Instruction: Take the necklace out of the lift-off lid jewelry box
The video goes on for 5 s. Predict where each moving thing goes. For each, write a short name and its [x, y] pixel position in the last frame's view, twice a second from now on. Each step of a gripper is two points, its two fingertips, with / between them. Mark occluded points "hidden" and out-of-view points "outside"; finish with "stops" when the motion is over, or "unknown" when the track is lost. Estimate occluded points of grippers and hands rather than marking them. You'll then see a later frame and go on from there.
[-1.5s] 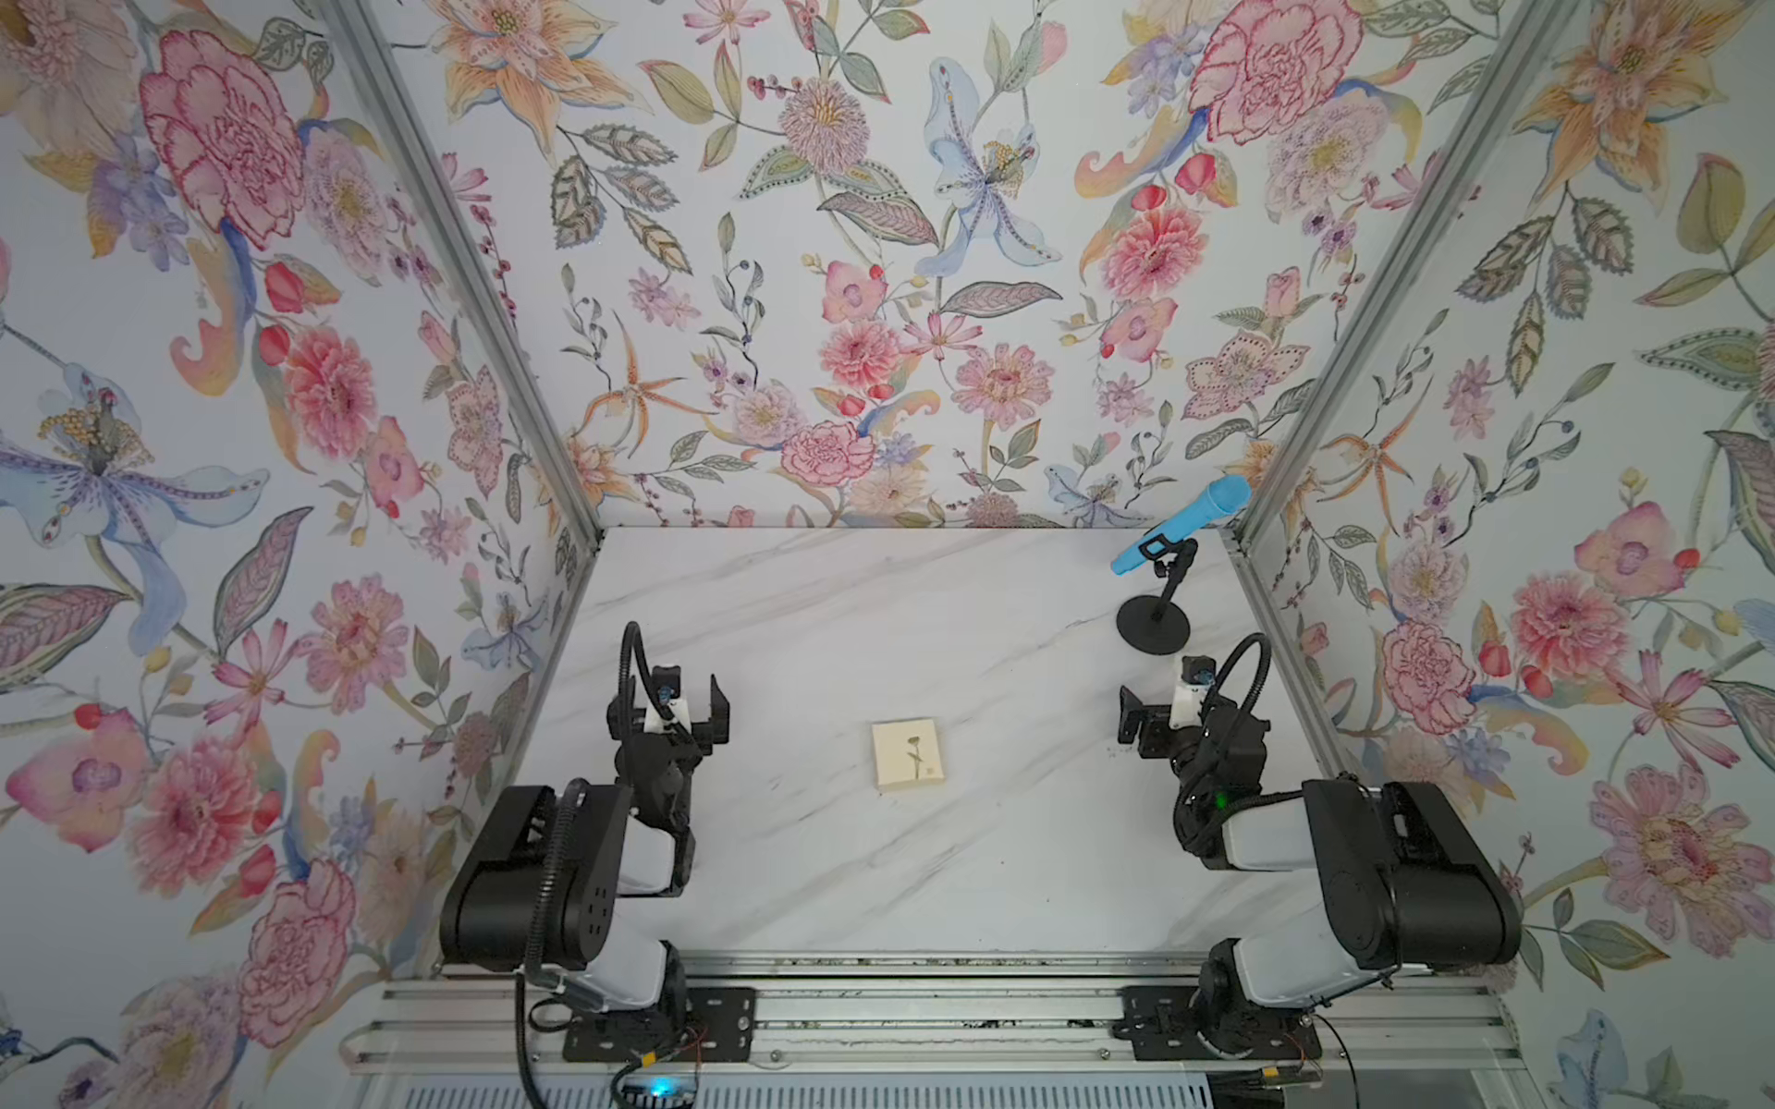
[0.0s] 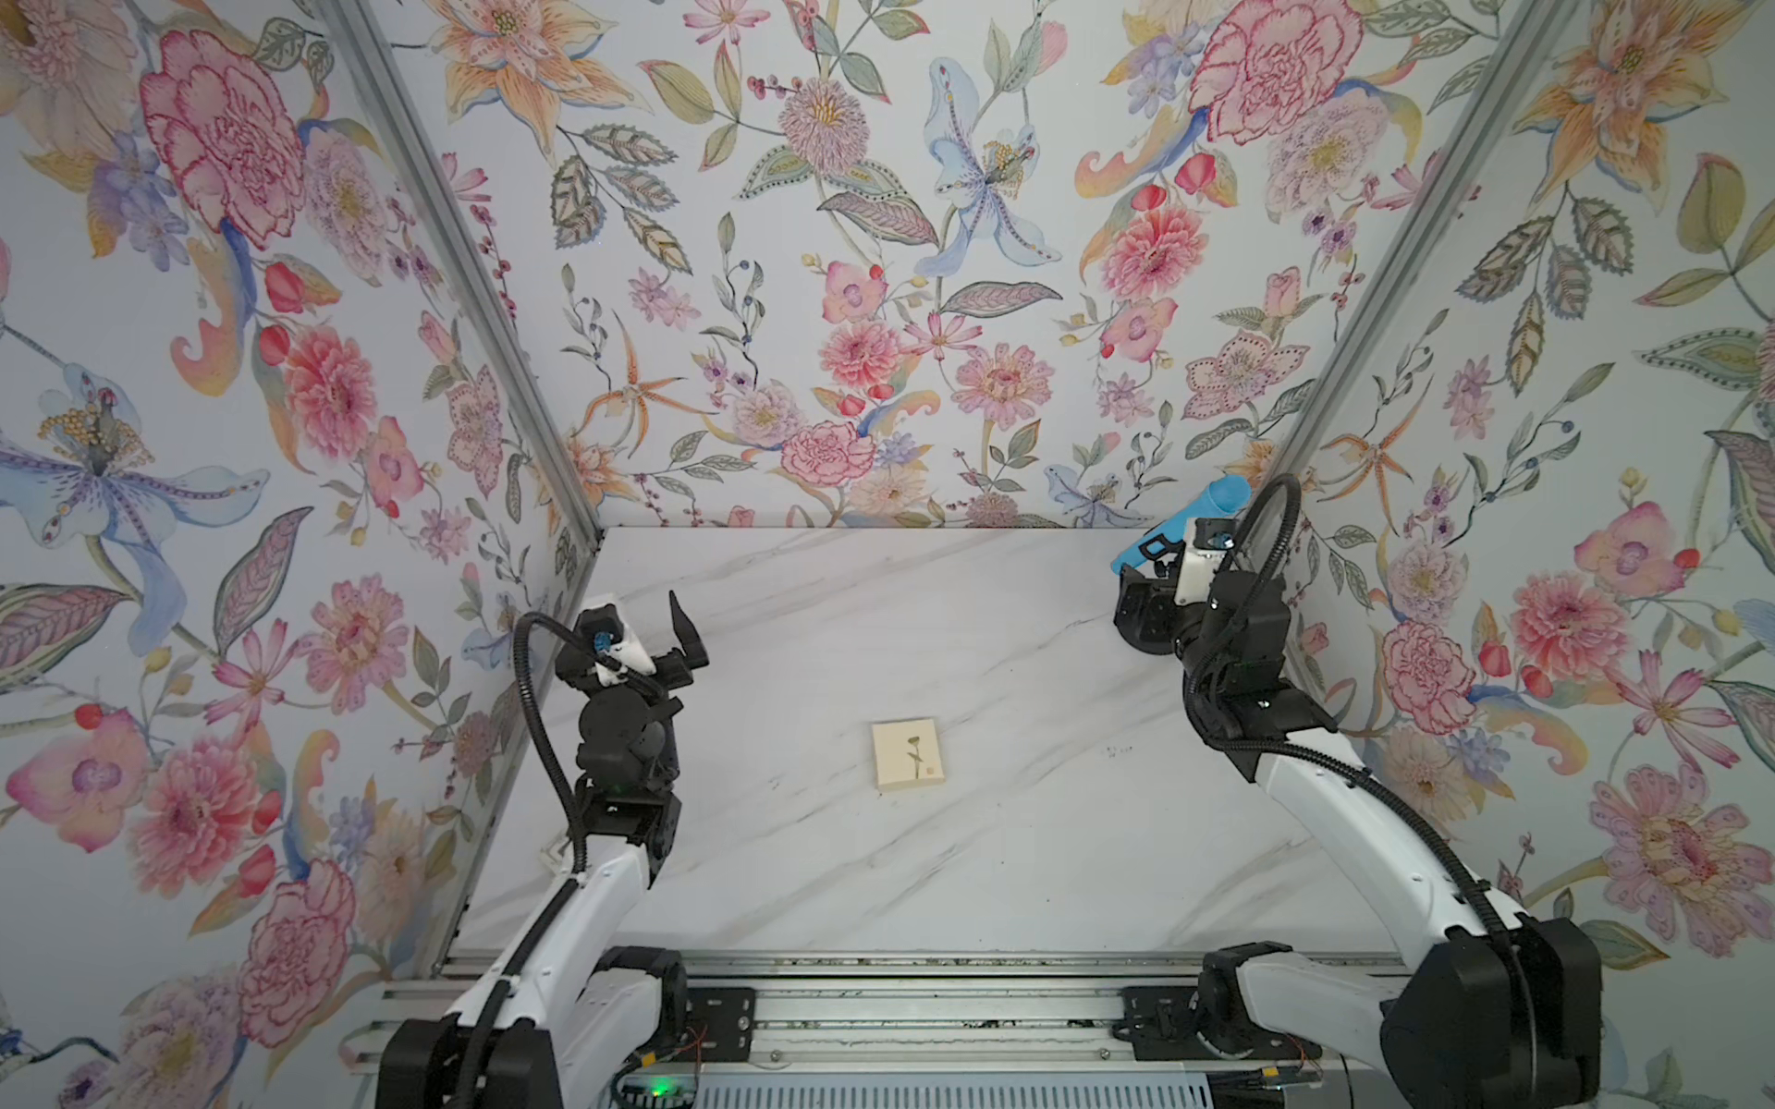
cream jewelry box lid: [907, 751] [907, 751] [907, 751] [908, 752] [911, 753] [918, 751] [955, 722] [977, 728] stops
cream jewelry box base: [910, 757] [910, 757] [910, 757] [910, 758] [912, 759] [918, 757] [955, 727] [977, 733] stops
robot's left gripper: [590, 618]/[673, 597] [640, 674]/[711, 647] [664, 710]/[731, 683] [668, 712]/[735, 686] [671, 712]/[738, 687] [708, 697]/[774, 684] [805, 721]/[870, 750] [858, 720]/[913, 775] [924, 708]/[967, 778] stops
robot's right gripper: [1123, 571]/[1202, 573] [951, 701]/[1021, 686] [879, 731]/[946, 716] [872, 751]/[938, 736] [875, 759]/[931, 746] [885, 754]/[940, 741] [916, 723]/[971, 710] [937, 730]/[991, 711] stops

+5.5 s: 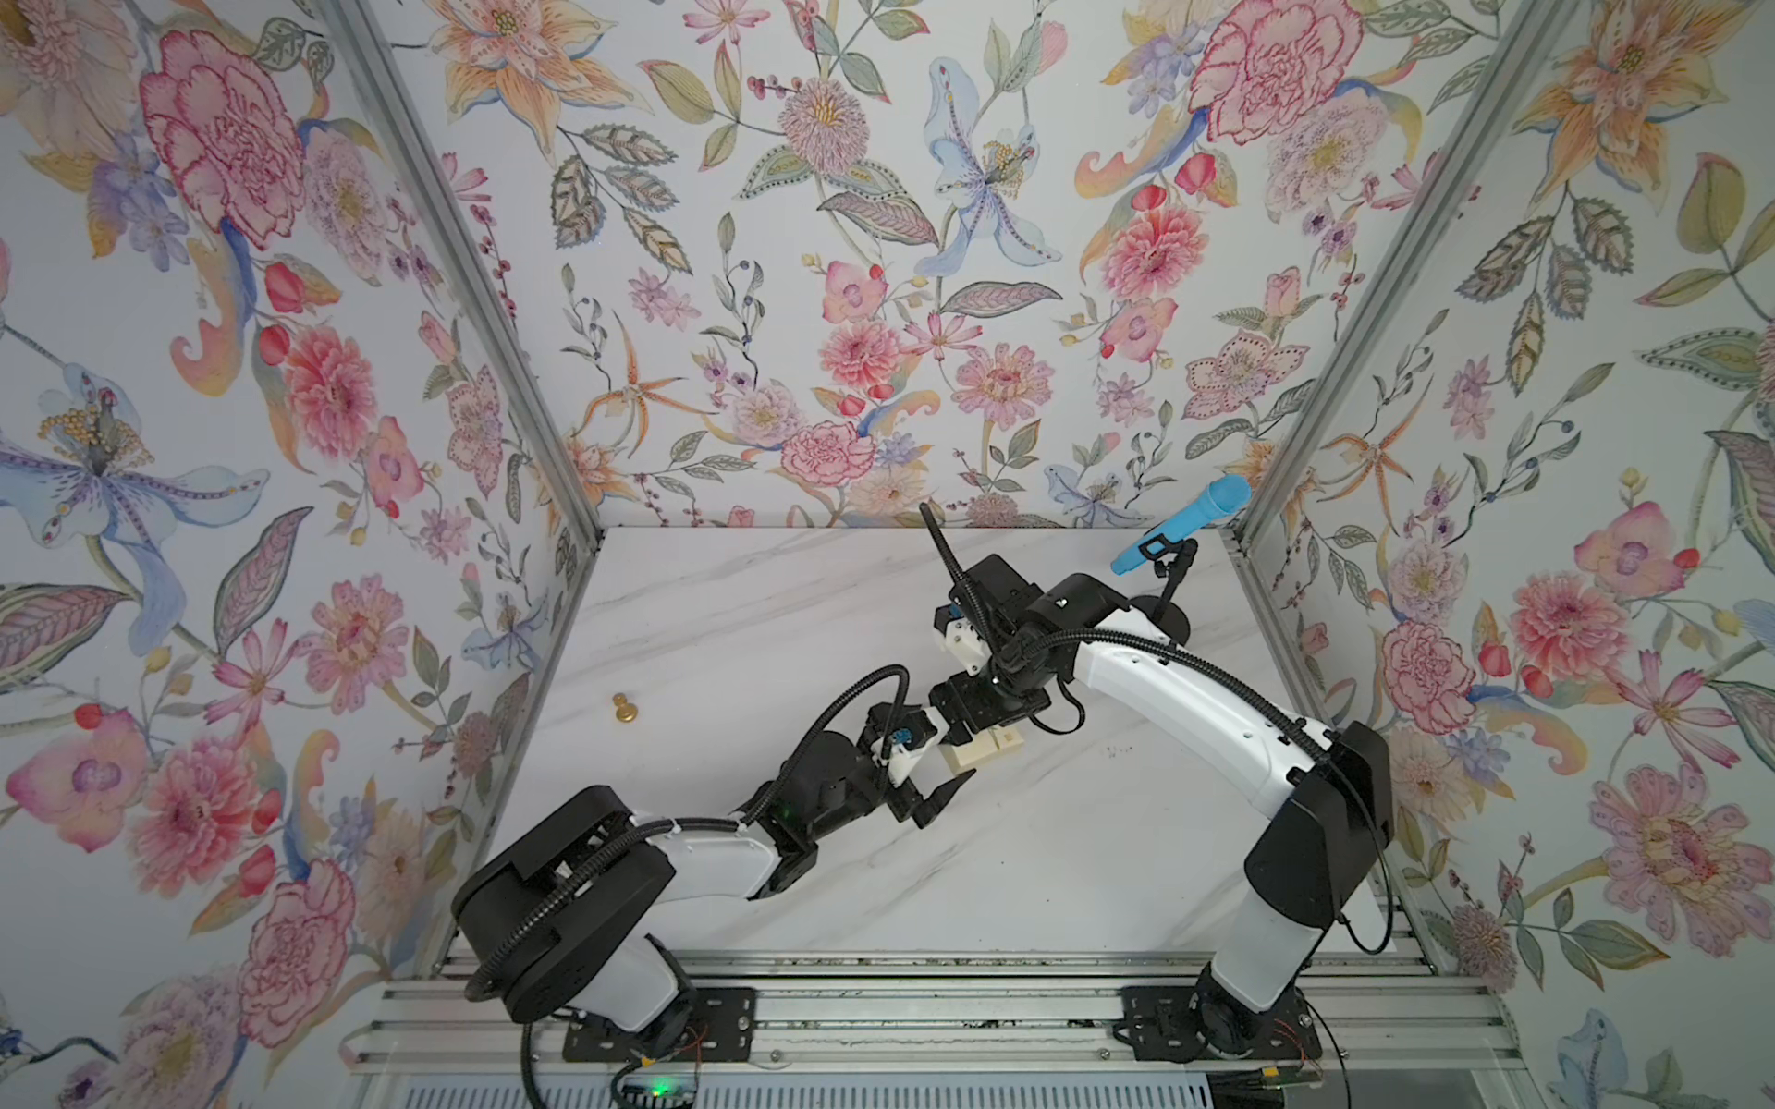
cream jewelry box lid: [982, 735] [982, 735] [983, 732] [984, 729] [985, 726] [1015, 696] [1071, 718] [1056, 745] stops
robot's right gripper: [937, 738]/[991, 716] [937, 737]/[990, 715] [938, 735]/[991, 714] [942, 728]/[995, 709] [943, 723]/[996, 705] [971, 695]/[1027, 682] [1033, 716]/[1090, 713] [1019, 744]/[1080, 738] [1026, 707]/[1090, 699] [985, 704]/[1028, 694] [970, 717]/[993, 710]

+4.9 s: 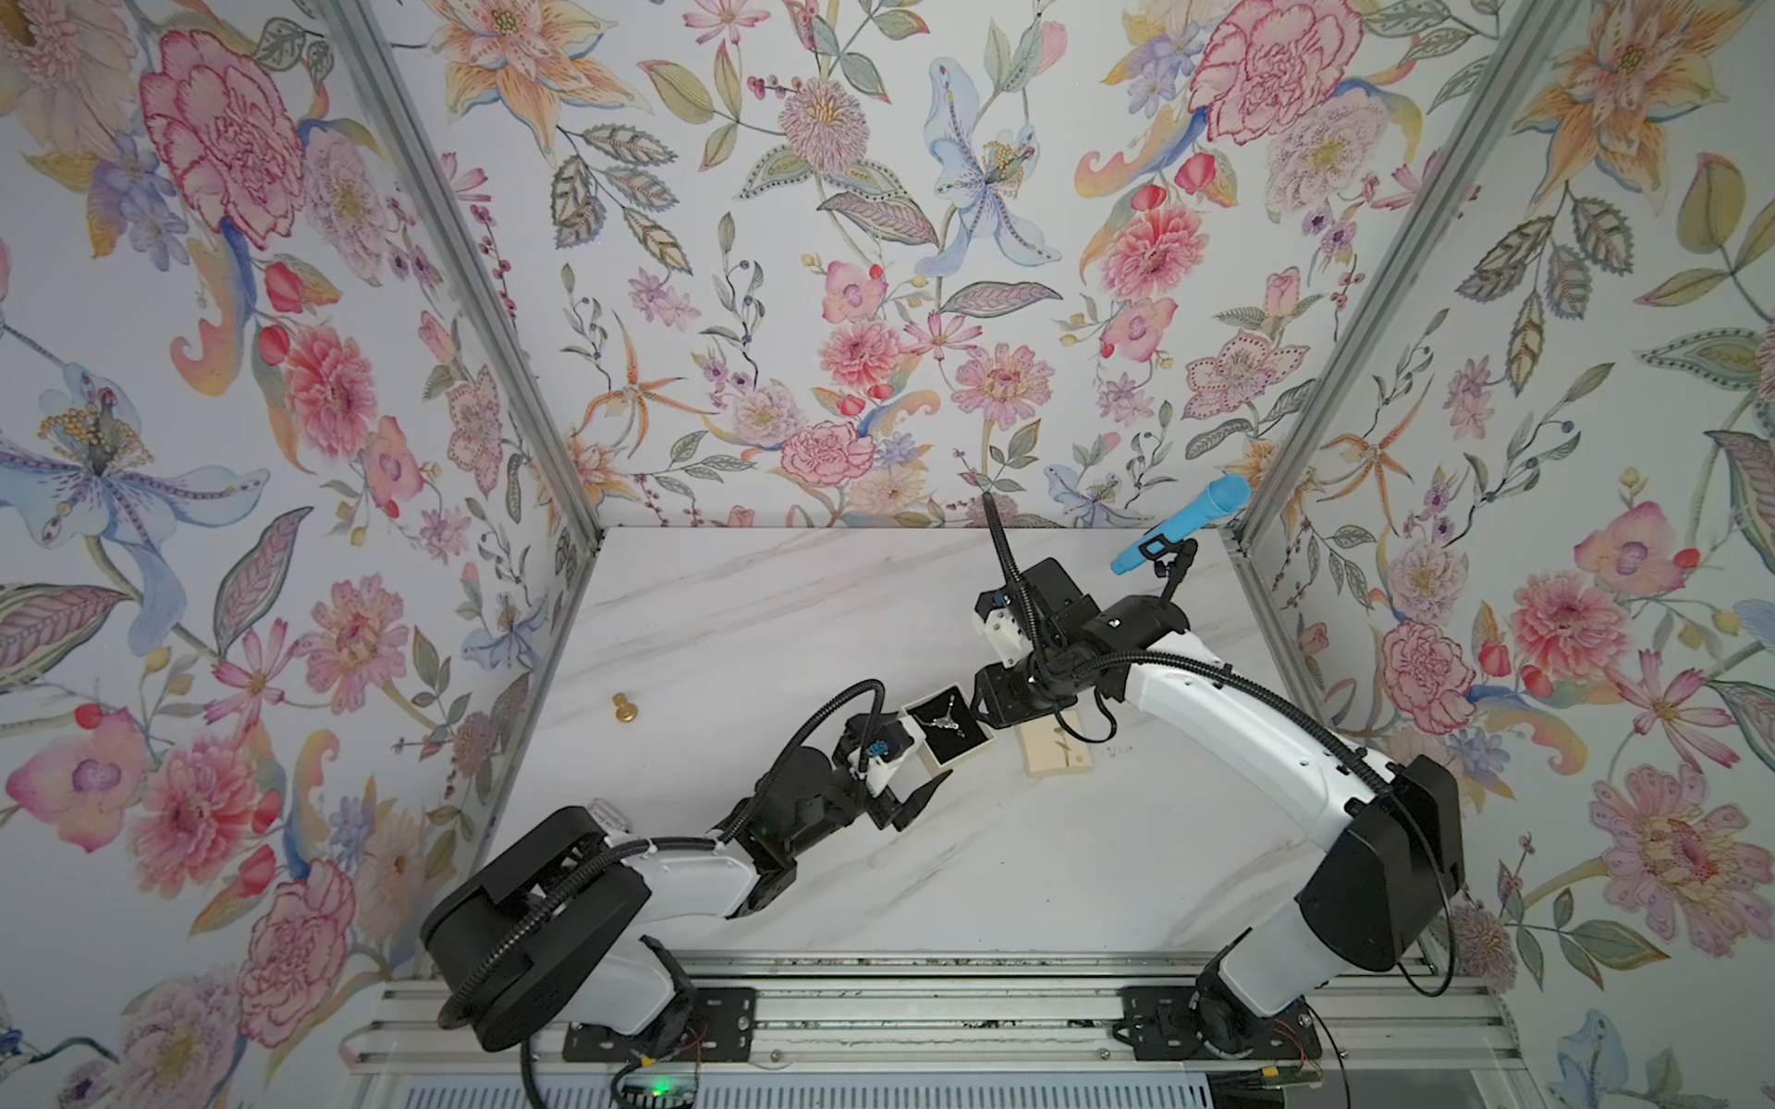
robot's left gripper: [908, 717]/[948, 770] [907, 717]/[947, 770] [891, 715]/[941, 772] [870, 729]/[926, 772] [893, 717]/[931, 734] [896, 737]/[918, 744] [906, 737]/[921, 740] [908, 732]/[920, 734] stops
robot's right gripper: [972, 713]/[1001, 705] [973, 720]/[974, 719] [972, 720]/[974, 720] [971, 713]/[972, 713] [963, 725]/[965, 725] [961, 724]/[971, 723] [940, 726]/[956, 722] [933, 742]/[953, 737] [939, 741]/[941, 740] [938, 716]/[939, 716] [935, 734]/[936, 733]

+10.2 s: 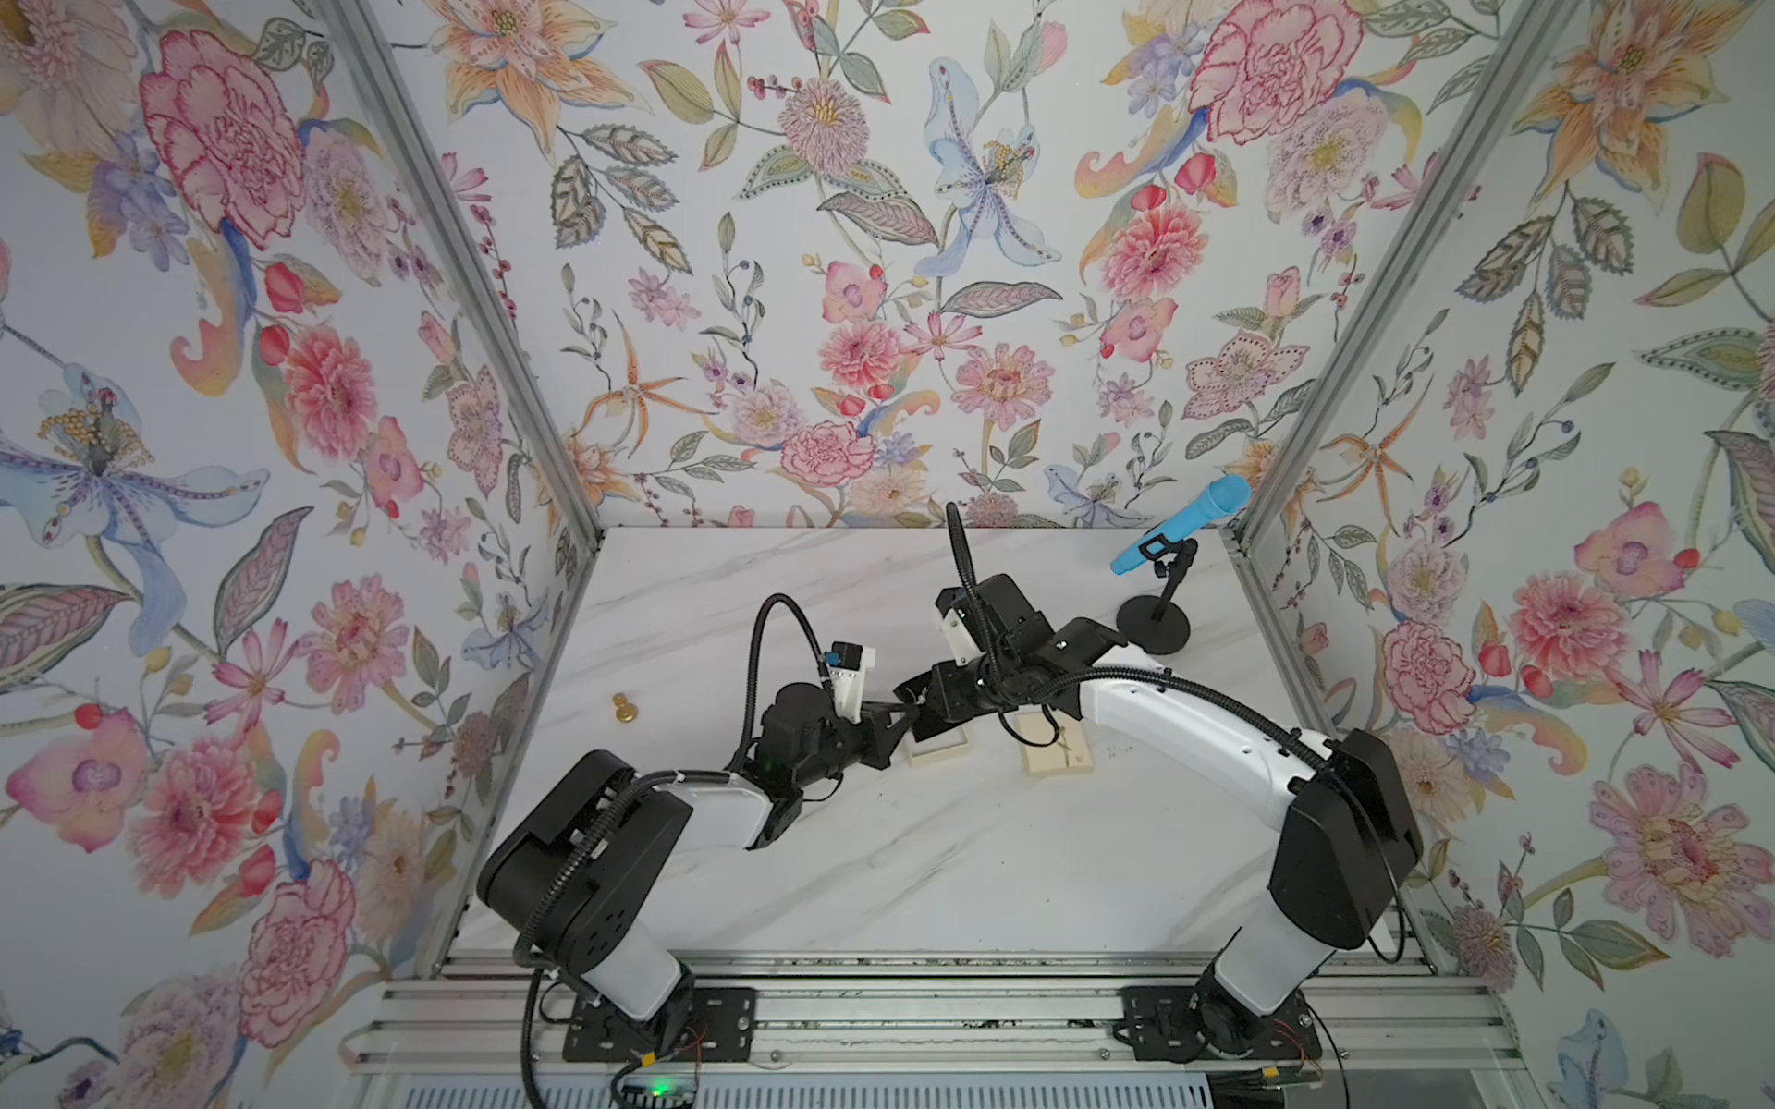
thin silver necklace: [926, 699] [926, 701] hidden hidden hidden [932, 693] [937, 676] [932, 627] [954, 594] [978, 574] [985, 613]
robot's right gripper: [927, 700]/[943, 696] [919, 708]/[938, 704] [911, 698]/[925, 696] [913, 695]/[914, 695] [918, 680]/[919, 679] [923, 657]/[925, 657] [922, 621]/[924, 621] [930, 578]/[932, 578] [962, 545]/[964, 546] [976, 523]/[977, 523] [988, 578]/[989, 578]

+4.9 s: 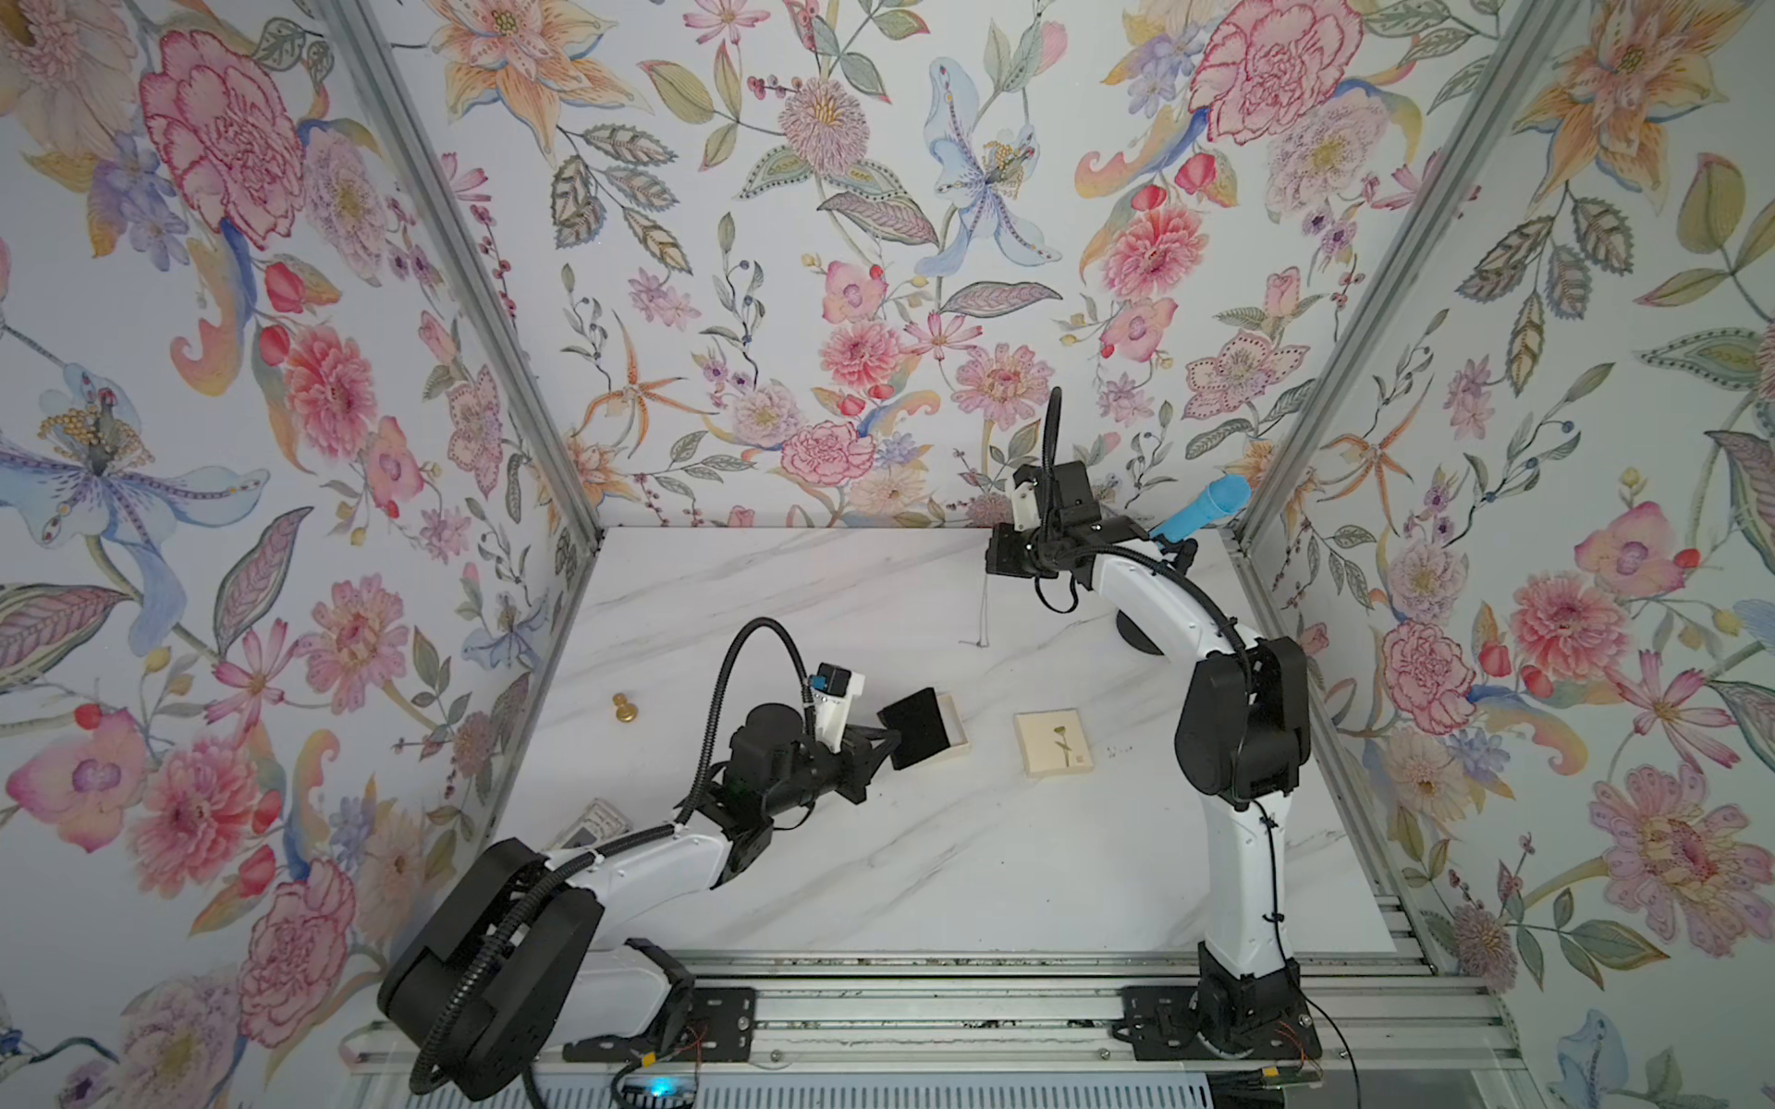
black foam insert: [913, 729] [907, 729] [907, 724] [915, 716] [920, 705] [926, 704] stops
robot's left gripper: [897, 736]/[898, 737] [892, 735]/[893, 736] [893, 733]/[894, 733] [899, 723]/[900, 723] [905, 712]/[906, 713] [912, 712]/[913, 712] [914, 711]/[915, 711] [913, 711]/[914, 712] [918, 715]/[918, 716] [919, 718]/[921, 718] [870, 704]/[891, 709]
robot's right gripper: [986, 555]/[988, 555] [992, 590]/[994, 590] [990, 598]/[991, 598] [991, 614]/[1004, 615] [949, 663]/[975, 658] [932, 705]/[959, 699] [933, 696]/[948, 693] [942, 689]/[944, 689] [938, 693]/[968, 687] [941, 692]/[942, 692] [947, 689]/[948, 689]

